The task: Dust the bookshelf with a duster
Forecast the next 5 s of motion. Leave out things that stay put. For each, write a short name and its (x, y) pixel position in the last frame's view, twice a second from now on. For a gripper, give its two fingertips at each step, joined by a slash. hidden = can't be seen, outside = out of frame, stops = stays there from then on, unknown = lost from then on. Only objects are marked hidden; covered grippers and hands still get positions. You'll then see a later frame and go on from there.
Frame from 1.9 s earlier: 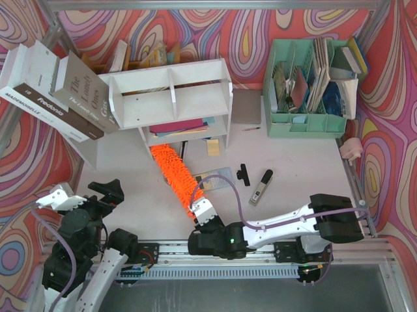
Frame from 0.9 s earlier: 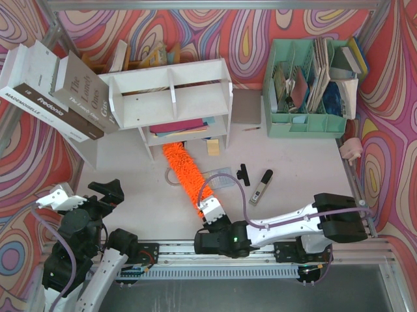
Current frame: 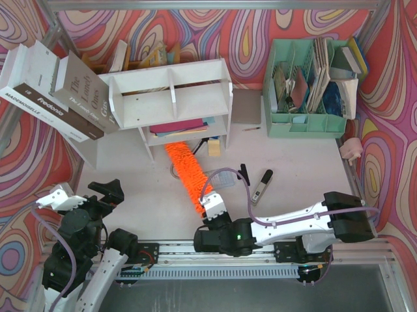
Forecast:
orange fluffy duster: (194, 180) (184, 189) (184, 199) (179, 206) (174, 205) (164, 191) (150, 178) (151, 174) (153, 175) (150, 177) (137, 176)
robot's left gripper: (98, 193)/(117, 180) (97, 193)/(116, 180) (95, 194)/(113, 180) (91, 196)/(110, 181) (90, 197)/(108, 182) stops
robot's right gripper: (212, 221)/(218, 218) (207, 228)/(212, 224) (200, 235)/(206, 230) (206, 239)/(211, 234) (206, 246)/(210, 241) (188, 230)/(194, 226) (157, 218)/(164, 214) (163, 214)/(169, 211) (161, 206)/(168, 203) (171, 218)/(177, 215) (163, 203)/(169, 200)

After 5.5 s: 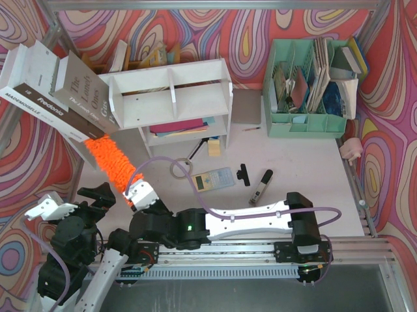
orange fluffy duster: (123, 174) (131, 172) (139, 171) (147, 169) (126, 180) (126, 189) (126, 186) (125, 182) (122, 178) stops
robot's right gripper: (144, 209)/(150, 204) (158, 205)/(164, 201) (143, 212)/(149, 208) (161, 204)/(167, 201) (144, 212)/(149, 207) (148, 219)/(154, 215) (149, 217)/(155, 212) (154, 218)/(159, 214) (142, 200)/(148, 196) (149, 212)/(154, 207) (143, 203)/(148, 199)

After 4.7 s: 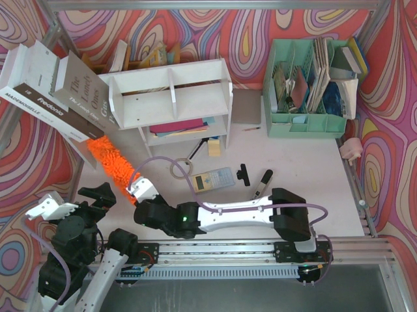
orange fluffy duster: (121, 177) (124, 180) (124, 173) (126, 181) (128, 183) (125, 176) (125, 176) (126, 177) (125, 174) (123, 169) (122, 167)
robot's right gripper: (146, 208)/(151, 203) (147, 209)/(152, 205) (144, 201)/(149, 197) (150, 212)/(155, 207) (150, 208)/(155, 203) (147, 207)/(152, 202) (152, 215)/(156, 210) (148, 207)/(153, 202) (151, 215)/(156, 210) (143, 198)/(148, 194) (147, 206)/(152, 202)

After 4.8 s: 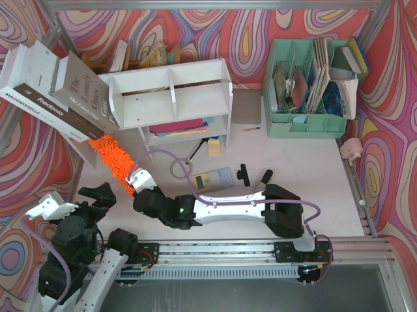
orange fluffy duster: (122, 166) (122, 167) (123, 172) (123, 179) (127, 185) (127, 187) (126, 185) (134, 189) (158, 185) (188, 181) (213, 170)
robot's right gripper: (143, 200)/(148, 196) (143, 201)/(147, 197) (147, 205)/(152, 201) (144, 207)/(149, 202) (154, 215)/(158, 210) (151, 216)/(155, 211) (150, 216)/(155, 210) (157, 219)/(161, 213) (190, 217)/(195, 211) (229, 216)/(234, 210) (242, 202)/(247, 196)

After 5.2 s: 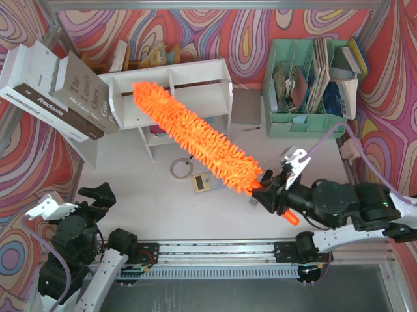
orange fluffy duster: (214, 152) (241, 118) (258, 117) (256, 125) (250, 132) (246, 136) (248, 133) (248, 131) (248, 129) (247, 128) (240, 159)
robot's right gripper: (249, 191)/(254, 185) (258, 165)/(265, 162) (266, 162)/(274, 161) (268, 172)/(275, 171) (257, 177)/(264, 176) (248, 186)/(254, 184) (248, 184)/(255, 182) (250, 172)/(257, 171) (246, 193)/(252, 191) (250, 164)/(257, 163) (244, 194)/(250, 193)

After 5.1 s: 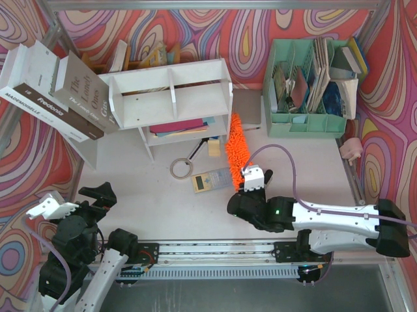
orange fluffy duster: (240, 162) (241, 157) (238, 149) (219, 131) (199, 112) (206, 107) (221, 106) (206, 111) (199, 114) (229, 102) (251, 90)
robot's right gripper: (244, 194)/(250, 193) (252, 166)/(259, 165) (246, 192)/(252, 190) (253, 166)/(260, 165) (227, 148)/(234, 144) (197, 154)/(203, 150) (231, 146)/(239, 143) (241, 134)/(248, 132) (214, 152)/(221, 149) (253, 145)/(261, 144) (251, 144)/(258, 142)

